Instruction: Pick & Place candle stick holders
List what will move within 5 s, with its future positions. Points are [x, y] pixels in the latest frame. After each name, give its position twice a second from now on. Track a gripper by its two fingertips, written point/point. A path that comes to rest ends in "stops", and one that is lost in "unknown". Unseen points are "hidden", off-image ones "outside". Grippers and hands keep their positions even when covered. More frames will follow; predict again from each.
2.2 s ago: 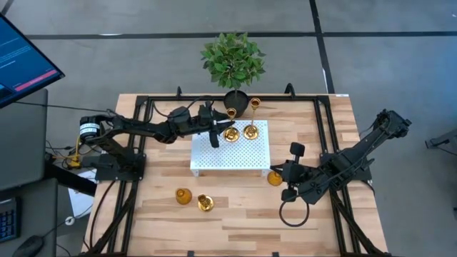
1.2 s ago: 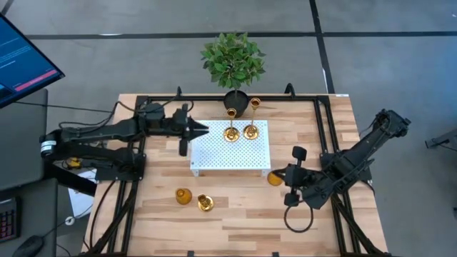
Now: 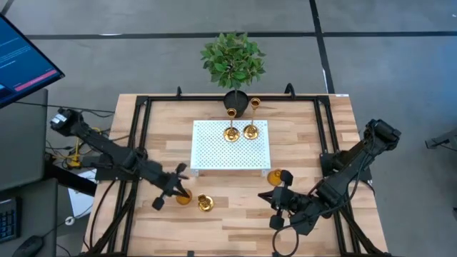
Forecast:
short gold candlestick: [205, 203] [205, 203] [205, 203] [205, 203] [205, 203] [208, 201] [208, 201] [208, 201] [208, 202] [207, 211] [207, 193]
robot's left gripper: [189, 197]/[189, 197] [187, 201]/[187, 201] [193, 213]/[193, 213] [194, 213]/[194, 213] [199, 205]/[200, 207] [206, 199]/[207, 206] [205, 199]/[207, 204] [208, 197]/[209, 201] [211, 197]/[211, 200] [208, 207]/[209, 208] [207, 206]/[206, 207]

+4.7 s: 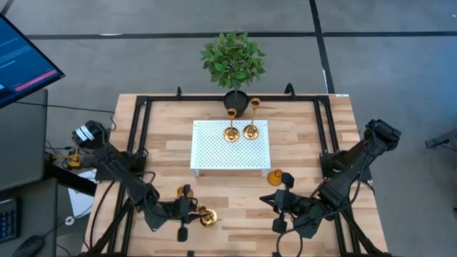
short gold candlestick: [206, 215] [208, 178] [209, 142] [210, 126] stops
robot's left gripper: [209, 213]/[209, 214] [208, 181]/[208, 181] [213, 132]/[213, 133] [213, 117]/[213, 118] [216, 118]/[216, 118] [215, 119]/[216, 121] [215, 120]/[218, 125] [212, 118]/[214, 124] [199, 123]/[201, 130] [200, 151]/[200, 151] [195, 186]/[195, 186]

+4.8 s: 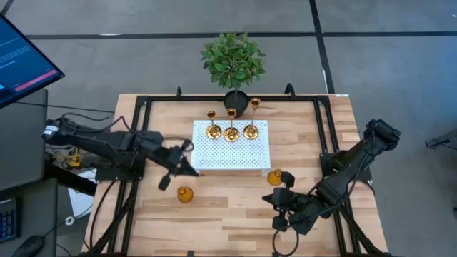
amber glass candle holder: [275, 178] [275, 178] [275, 178] [275, 178] [275, 178] [275, 178] [275, 178] [275, 178] [275, 178] [275, 177] [274, 187]
robot's left gripper: [198, 175]/[198, 175] [189, 199]/[189, 199] [192, 196]/[191, 196] [194, 196]/[194, 197] stops
robot's right gripper: [263, 198]/[263, 198] [270, 191]/[270, 191] [275, 192]/[275, 192] [286, 187]/[286, 187] [288, 190]/[288, 190] [286, 186]/[286, 186] [282, 181]/[282, 180] [274, 180]/[281, 172] [269, 174]/[277, 165] [271, 174]/[275, 169] [269, 183]/[272, 179]

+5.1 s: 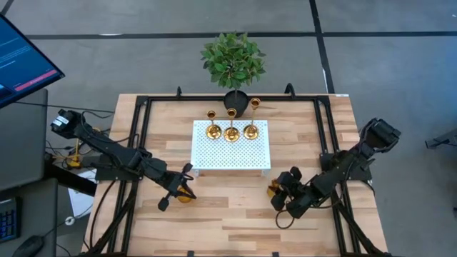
amber glass candle holder: [274, 190] [266, 198] [255, 172] [248, 157] [245, 151] stops
robot's right gripper: [269, 186]/[272, 182] [260, 194]/[263, 188] [246, 172]/[248, 166] [242, 152]/[245, 147] [239, 147]/[242, 142] [234, 148]/[237, 143] [236, 150]/[240, 143] [238, 151]/[243, 140] [256, 171]/[258, 159] [257, 164]/[257, 164] [250, 157]/[250, 157]

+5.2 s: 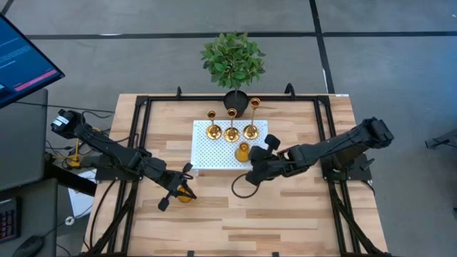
robot's left gripper: [196, 198]/[196, 198] [196, 198]/[196, 198] [186, 200]/[186, 200] [171, 210]/[171, 210] [178, 205]/[177, 206] [185, 197]/[185, 197] [194, 183]/[194, 183] [187, 174]/[187, 174] [181, 178]/[181, 178] [179, 189]/[179, 189] [181, 185]/[182, 187]
robot's right gripper: [248, 155]/[248, 155] [251, 162]/[251, 162] [258, 178]/[258, 178] [260, 183]/[260, 183] [259, 177]/[259, 177] [265, 187]/[265, 187] [269, 173]/[269, 173] [284, 165]/[284, 165] [283, 157]/[283, 157] stops

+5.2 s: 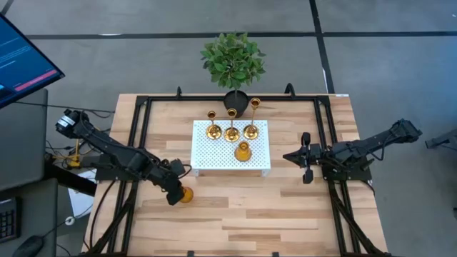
amber glass candle holder: [185, 194] [185, 194] [186, 194] [187, 190] [189, 186] [202, 169] [216, 154] stops
robot's left gripper: [181, 184]/[182, 188] [180, 184]/[183, 191] [180, 185]/[182, 190] [178, 186]/[179, 187] [180, 184]/[181, 185] [197, 162]/[197, 164] [210, 148]/[211, 149] [213, 147]/[214, 148] [214, 142]/[217, 146] [210, 137]/[212, 140] [205, 146]/[205, 146]

